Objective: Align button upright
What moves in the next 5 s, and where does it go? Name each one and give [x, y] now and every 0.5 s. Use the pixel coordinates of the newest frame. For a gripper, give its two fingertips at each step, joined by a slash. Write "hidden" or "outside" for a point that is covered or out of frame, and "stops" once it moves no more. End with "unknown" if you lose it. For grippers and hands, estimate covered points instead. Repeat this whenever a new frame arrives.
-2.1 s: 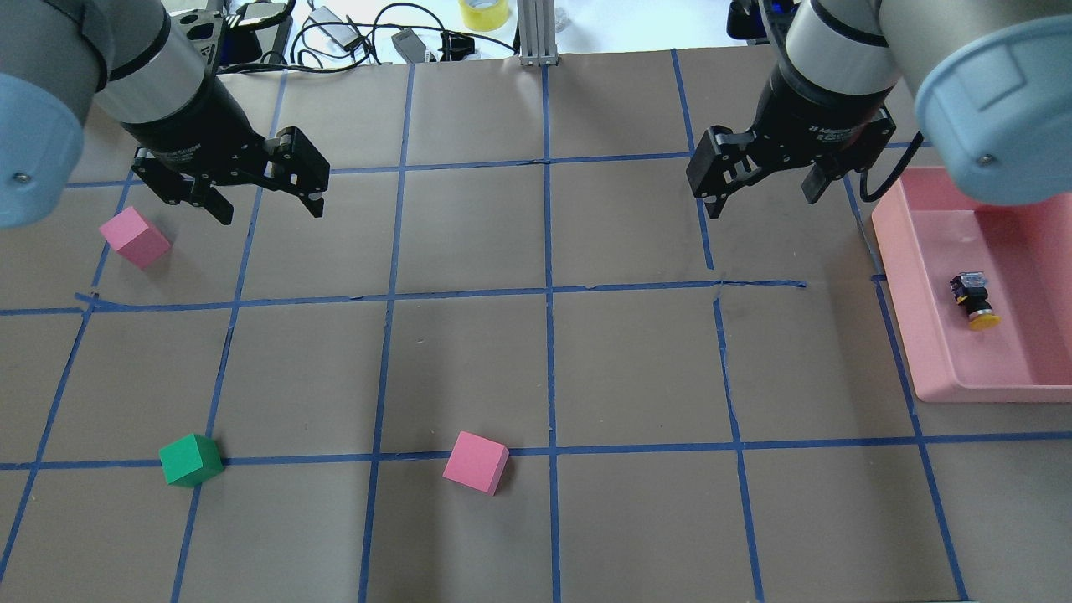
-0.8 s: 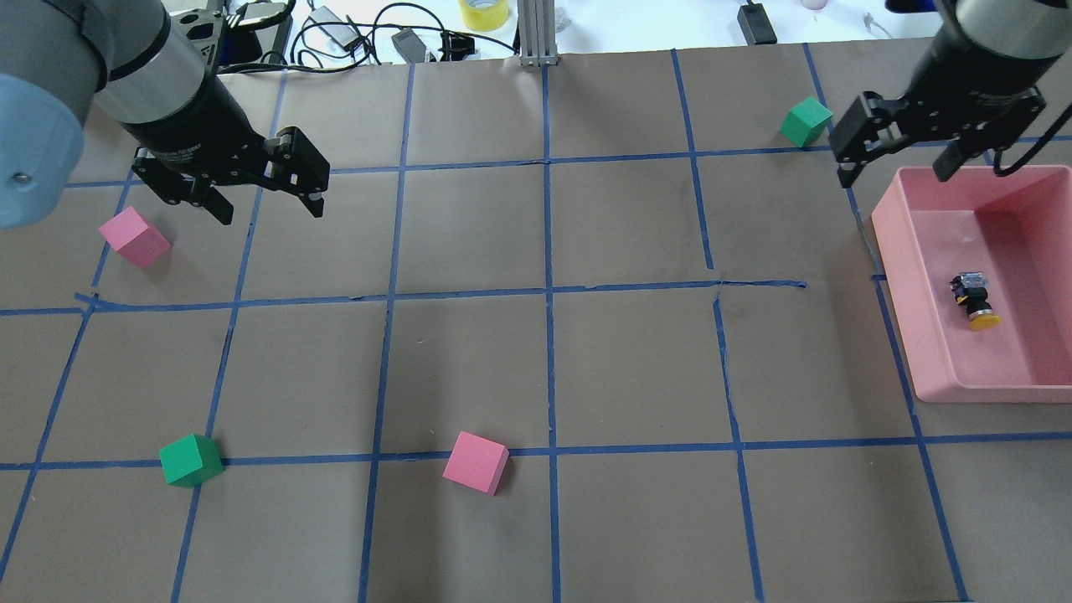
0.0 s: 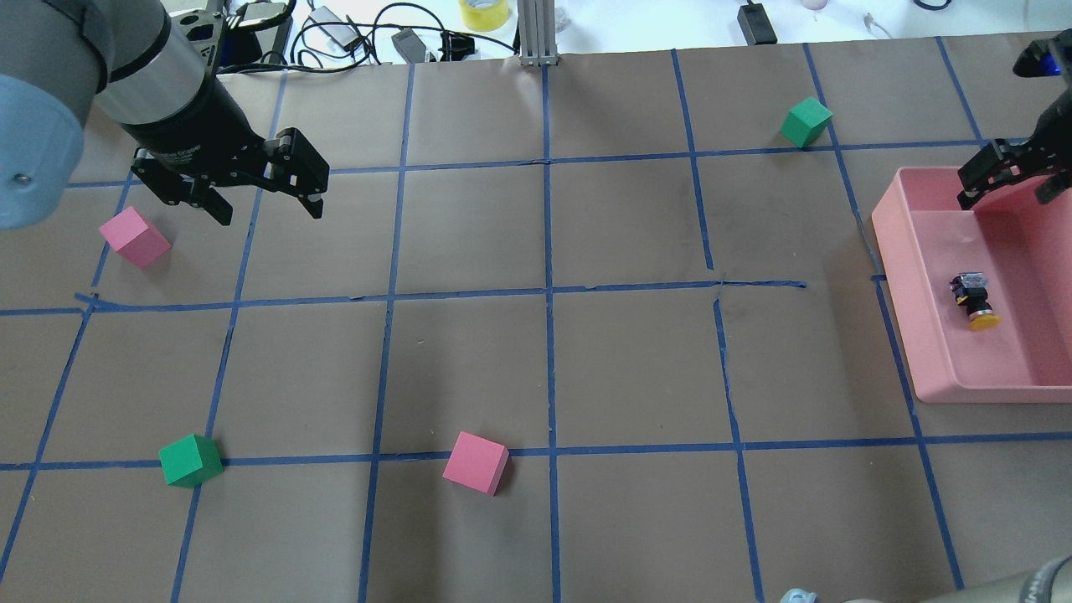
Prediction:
robot's right gripper: [965, 211]/[1036, 208] [952, 247]/[1019, 244] [952, 254]/[1018, 252] [949, 258]/[1014, 257] [944, 261]/[1008, 260] [938, 265]/[1001, 263] [938, 267]/[998, 266] [944, 278]/[982, 278] [967, 276]/[967, 276] stops

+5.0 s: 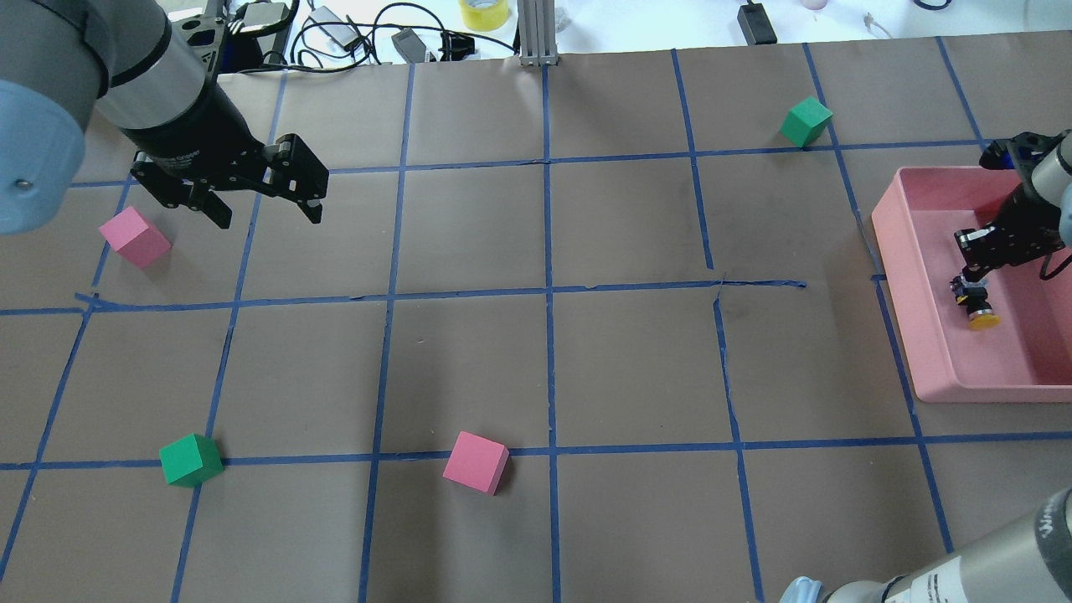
robot's right gripper: [970, 274]/[970, 274] [964, 275]/[970, 275] [961, 258]/[986, 258] [952, 257]/[993, 257] [945, 256]/[1006, 255] [941, 261]/[1005, 260] [936, 267]/[998, 266] [930, 278]/[992, 277] [926, 289]/[987, 289] [934, 295]/[969, 296] [940, 294]/[968, 294]

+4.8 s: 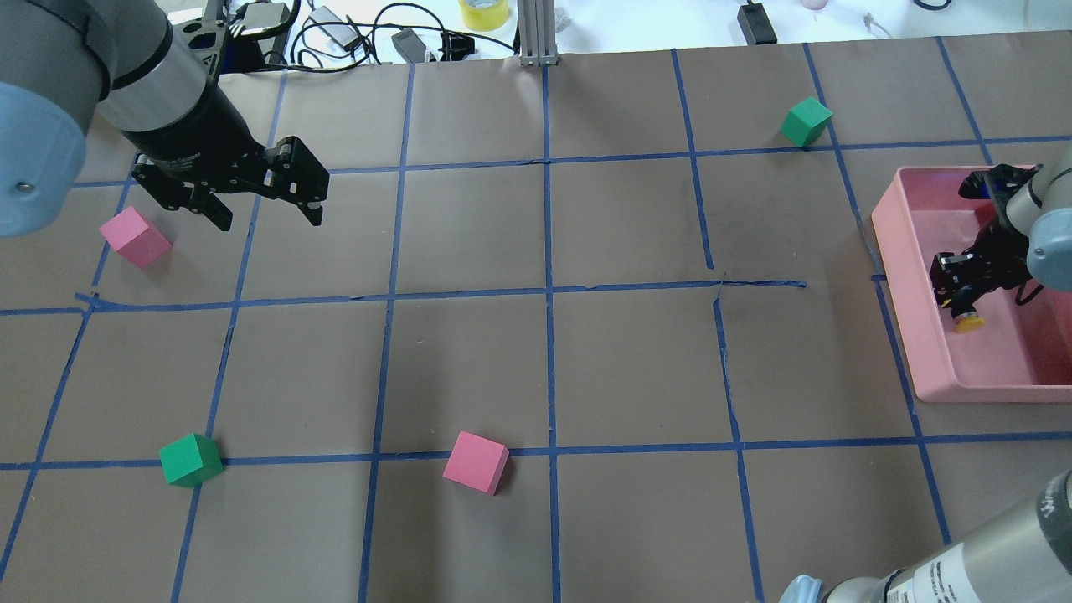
yellow-capped black push button: [963, 303] [974, 293] [998, 242] [929, 202] [704, 215] [587, 246] [547, 268] [539, 286] stops
robot's right gripper: [939, 295]/[966, 295] [946, 287]/[974, 287] [989, 241]/[1021, 240] [907, 189]/[941, 187] [675, 208]/[706, 209] [544, 245]/[572, 247] [522, 263]/[548, 264] [523, 278]/[549, 279] [513, 273]/[557, 276] [513, 239]/[576, 238] [628, 201]/[707, 194]

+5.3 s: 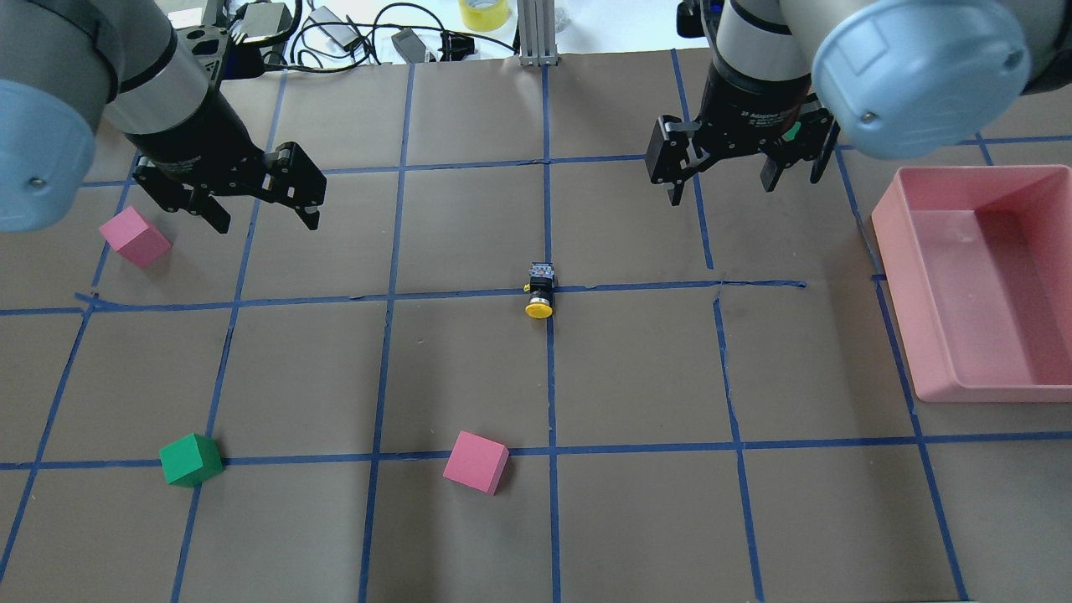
yellow-capped black push button: [539, 290] [539, 290] [539, 290] [539, 290] [539, 290] [539, 290] [539, 290] [539, 290] [541, 291] [546, 286] [563, 291]
robot's left gripper: [231, 227]/[313, 223] [316, 235]/[388, 231] [409, 257]/[471, 249] [467, 281]/[525, 274] [494, 303]/[550, 297] [502, 308]/[555, 301] [506, 308]/[557, 301] [513, 306]/[558, 301] [535, 307]/[555, 304] [544, 306]/[564, 297] [570, 312]/[584, 296]
robot's right gripper: [675, 197]/[761, 186] [683, 194]/[771, 180] [684, 193]/[772, 181] [699, 186]/[786, 177] [719, 177]/[808, 170] [723, 156]/[813, 150] stops

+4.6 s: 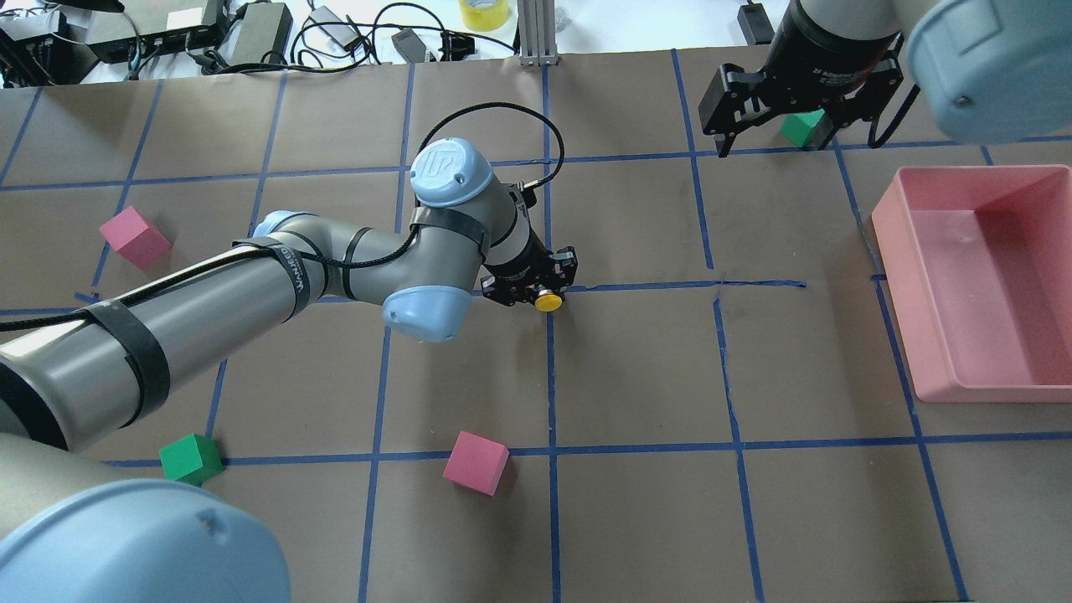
robot's left gripper: [548, 308]/[567, 298] [571, 311]/[584, 294] [549, 298]/[558, 278] [552, 291]/[558, 270] [561, 304]/[566, 284] [566, 304]/[571, 281] [558, 308]/[564, 275] [540, 303]/[550, 252] [496, 251]/[512, 193] [384, 215]/[431, 170] [262, 187]/[338, 163]

